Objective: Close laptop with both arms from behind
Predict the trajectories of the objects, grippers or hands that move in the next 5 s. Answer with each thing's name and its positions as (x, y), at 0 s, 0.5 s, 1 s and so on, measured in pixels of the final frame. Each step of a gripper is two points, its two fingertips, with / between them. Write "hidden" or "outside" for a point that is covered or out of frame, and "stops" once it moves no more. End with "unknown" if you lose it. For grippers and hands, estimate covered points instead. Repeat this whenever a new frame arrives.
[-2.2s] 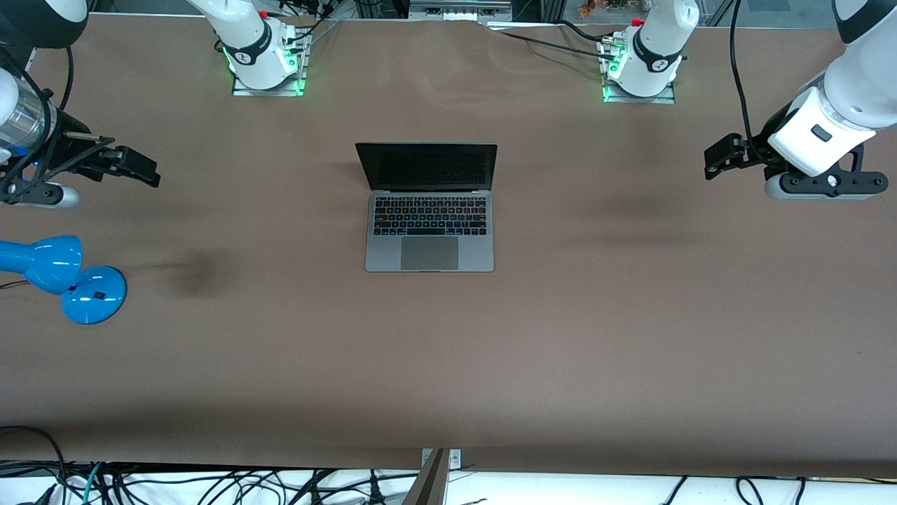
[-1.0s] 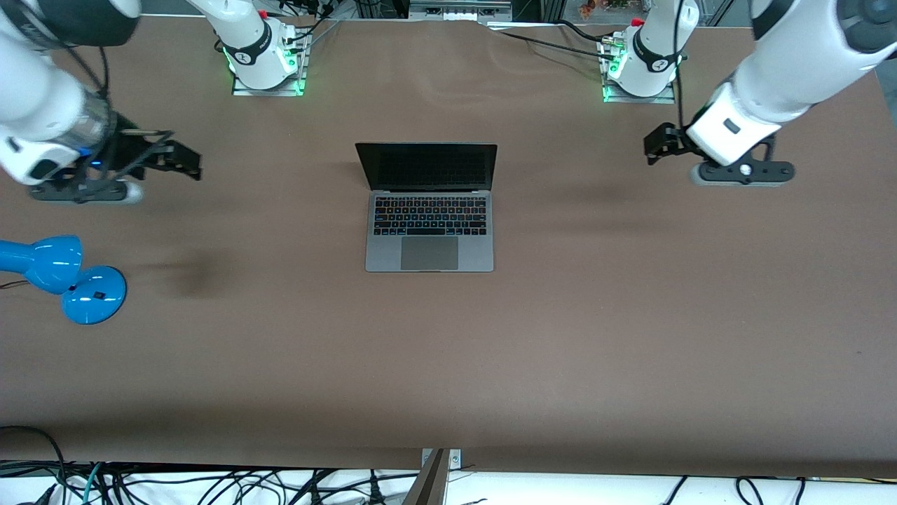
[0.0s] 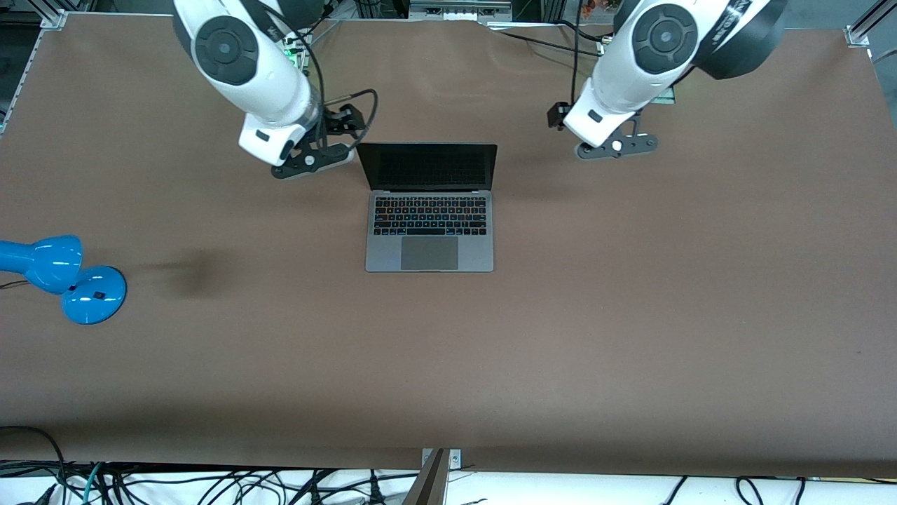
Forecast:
grey laptop: (429, 208) (429, 208) (429, 208) (429, 208) (429, 208) (429, 208) (429, 212) (429, 217) (429, 225) stops
robot's left gripper: (559, 125)/(605, 120) (522, 120)/(561, 115) (496, 121)/(517, 117) (484, 123)/(484, 123) (475, 128)/(475, 128) (470, 134)/(470, 134) (471, 146)/(472, 146) (474, 156)/(474, 156) (472, 175)/(472, 175) (473, 183)/(473, 183) (474, 190)/(475, 190)
robot's right gripper: (310, 148)/(354, 136) (345, 125)/(382, 125) (373, 117)/(377, 117) (373, 114)/(374, 114) (376, 121)/(376, 121) (373, 132)/(373, 132) (366, 144)/(366, 144) (362, 157)/(362, 157) (358, 173)/(359, 173) (359, 190)/(360, 190) (360, 199)/(360, 199)

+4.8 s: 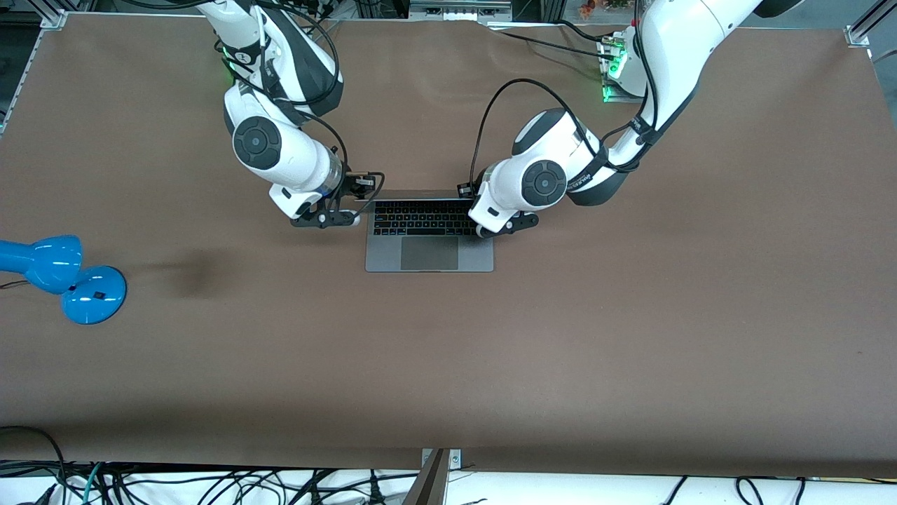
robot's left gripper: (474, 186)/(474, 186) (474, 193)/(474, 193) (472, 198)/(473, 198) (472, 205)/(472, 205) (473, 210)/(474, 210) (472, 215)/(472, 215) (472, 221)/(472, 221) (472, 222)/(473, 222) (472, 222)/(473, 222) (471, 227)/(479, 225) (508, 210)/(546, 207)
robot's right gripper: (360, 194)/(360, 194) (361, 206)/(361, 206) (364, 220)/(365, 220) (369, 233)/(369, 233) (370, 243)/(370, 243) (369, 249)/(369, 249) (368, 258)/(369, 258) (373, 262)/(374, 262) (375, 264)/(375, 264) (351, 269)/(372, 267) (294, 244)/(338, 240)

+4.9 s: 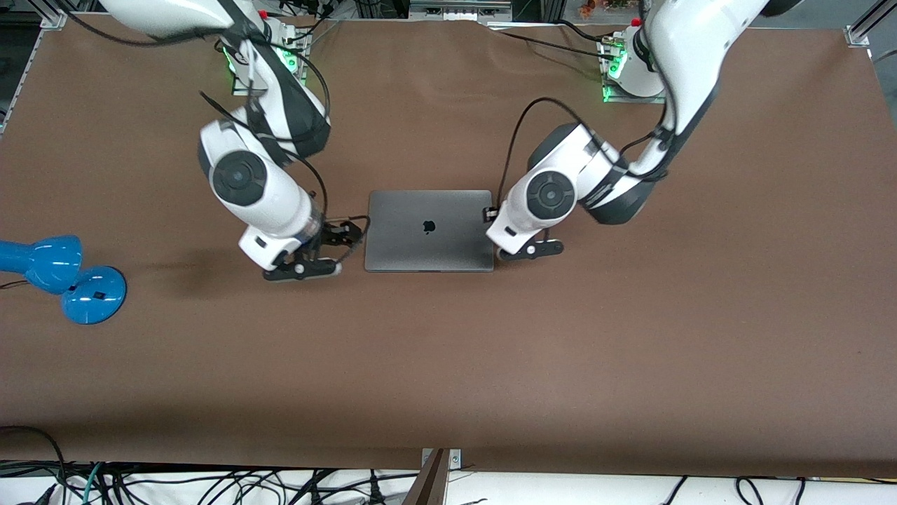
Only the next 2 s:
robot's left gripper: (495, 217)/(527, 212) (559, 190)/(605, 190) (646, 193)/(696, 192) (683, 167)/(739, 164) (662, 177)/(715, 176)
robot's right gripper: (308, 250)/(350, 246) (224, 210)/(275, 213) (137, 186)/(188, 189) (99, 179)/(151, 181) (78, 179)/(134, 181)

